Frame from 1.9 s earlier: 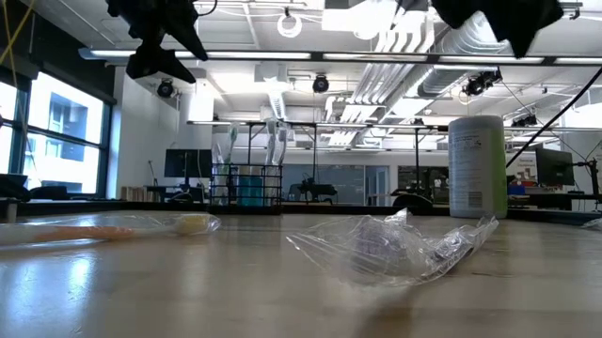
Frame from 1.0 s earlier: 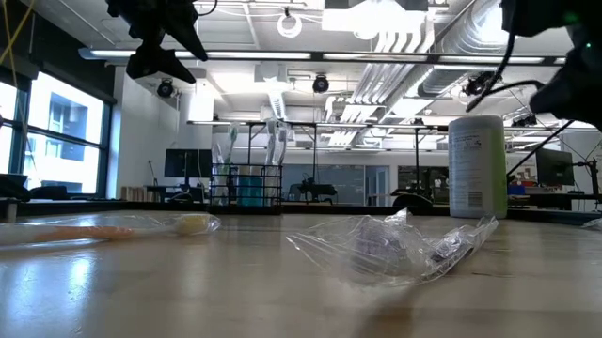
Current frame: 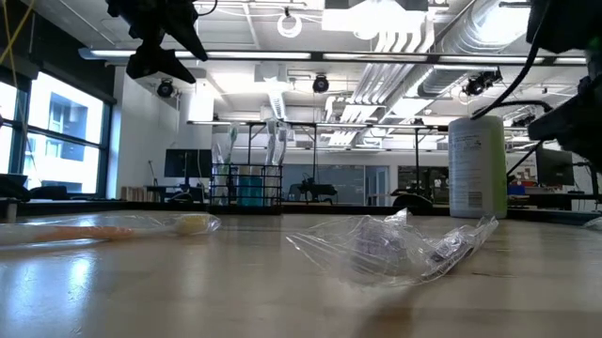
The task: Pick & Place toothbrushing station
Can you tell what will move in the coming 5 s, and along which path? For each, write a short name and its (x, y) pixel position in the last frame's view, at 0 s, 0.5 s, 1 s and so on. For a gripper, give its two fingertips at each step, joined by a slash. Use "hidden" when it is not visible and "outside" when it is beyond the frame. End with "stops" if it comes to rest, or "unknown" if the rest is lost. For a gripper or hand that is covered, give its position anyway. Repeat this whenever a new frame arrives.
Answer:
plastic-wrapped purple toothbrush: (596, 224) (596, 224) (595, 224) (594, 224) (590, 224) (579, 224) hidden hidden hidden hidden (326, 3)
robot's left gripper: (195, 82)/(206, 62) (198, 93)/(211, 74) (200, 95)/(212, 76) (200, 93)/(211, 73) (210, 83)/(220, 60) (208, 79)/(216, 54) (231, 52)/(235, 23) outside outside outside outside
robot's right gripper: outside outside outside outside outside outside (480, 100)/(481, 100) outside outside outside outside

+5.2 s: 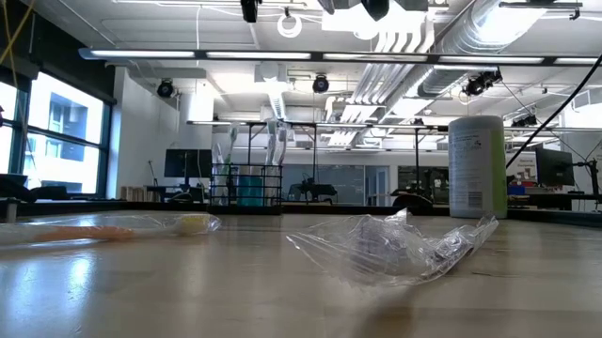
plastic-wrapped purple toothbrush: (326, 3) (320, 5) (313, 8) (286, 30) (227, 81) (215, 110) (218, 126) (219, 139) (219, 151) (219, 157) (219, 159)
robot's left gripper: outside outside outside (282, 9)/(283, 8) (230, 62)/(231, 62) (215, 90)/(216, 90) (225, 111)/(226, 110) (225, 124)/(226, 124) (225, 133)/(226, 133) (232, 142)/(233, 142) (233, 143)/(235, 143)
robot's right gripper: outside outside outside/(319, 6) outside (378, 5)/(384, 15) (370, 27)/(375, 37) (370, 37)/(377, 46) (369, 44)/(376, 53) (368, 42)/(375, 51) stops

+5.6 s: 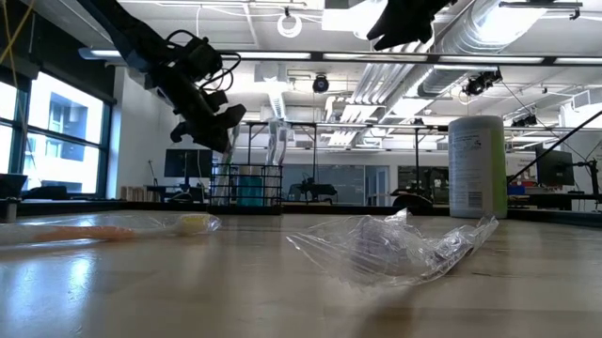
robot's left gripper: (229, 152)/(232, 152) (232, 152)/(234, 152) (231, 152)/(234, 151) (231, 141)/(233, 140) (230, 143)/(232, 142) (232, 142)/(235, 141) (229, 141)/(237, 138) (222, 110)/(229, 107) (207, 63)/(204, 48) (136, 51)/(129, 25) (1, 91)/(21, 81)
robot's right gripper: (366, 40)/(373, 50) (366, 39)/(373, 49) (366, 39)/(373, 49) (366, 39)/(373, 49) (367, 40)/(373, 50) (371, 48)/(377, 56) (371, 46)/(377, 55) (367, 39)/(373, 51) (364, 35)/(369, 46) (367, 28)/(369, 45) (374, 56)/(375, 73)

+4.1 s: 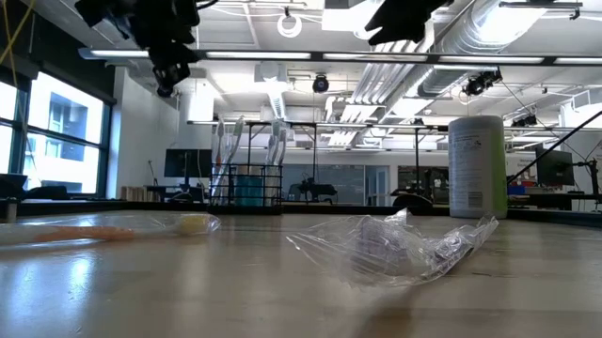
plastic-wrapped pale green toothbrush: hidden hidden hidden hidden hidden hidden hidden hidden (8, 218) (14, 218) (36, 194)
robot's left gripper: (198, 60)/(194, 43) (100, 52)/(93, 24) (5, 94)/(27, 84) outside outside outside outside outside outside outside outside
robot's right gripper: (363, 32)/(368, 44) (370, 29)/(371, 47) (375, 61)/(376, 78) (371, 58)/(372, 76) (356, 33)/(356, 53) stops

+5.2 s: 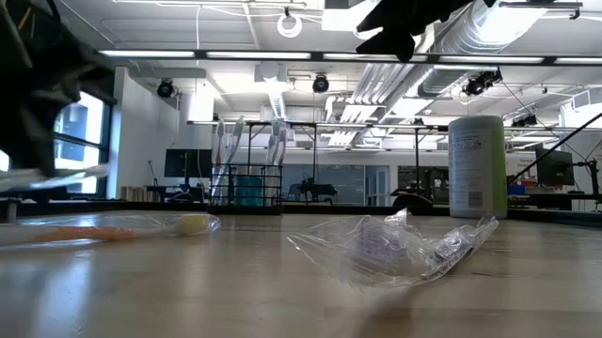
plastic-wrapped pale green toothbrush: (47, 177) (152, 93) (230, 35) (246, 5) hidden hidden (319, 5) stops
robot's left gripper: (45, 179)/(46, 178) (164, 92)/(165, 91) (240, 39)/(240, 38) outside outside outside outside outside stops
robot's right gripper: (355, 31)/(355, 52) (357, 24)/(355, 47) (356, 22)/(355, 48) outside outside outside outside outside outside outside outside

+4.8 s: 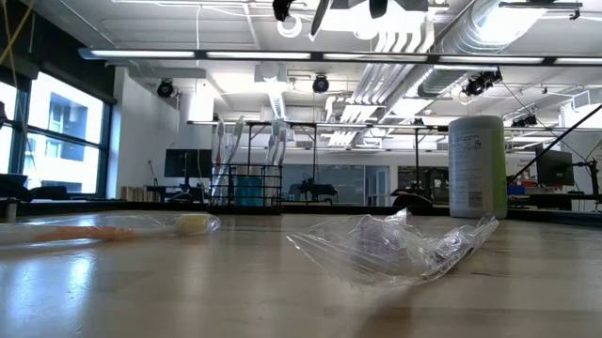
plastic-wrapped pale green toothbrush: (324, 4) (324, 4) (324, 4) (329, 9) (312, 38) (292, 85) (282, 111) (279, 124) (276, 136) (276, 145) (276, 145)
robot's left gripper: outside outside outside (324, 6)/outside (254, 17)/outside (215, 31)/(226, 9) (209, 35)/(220, 13) stops
robot's right gripper: outside outside outside outside (306, 21)/(306, 22) (279, 59)/(279, 60) (275, 89)/(275, 90) (271, 107)/(271, 107) (269, 128)/(269, 128) stops

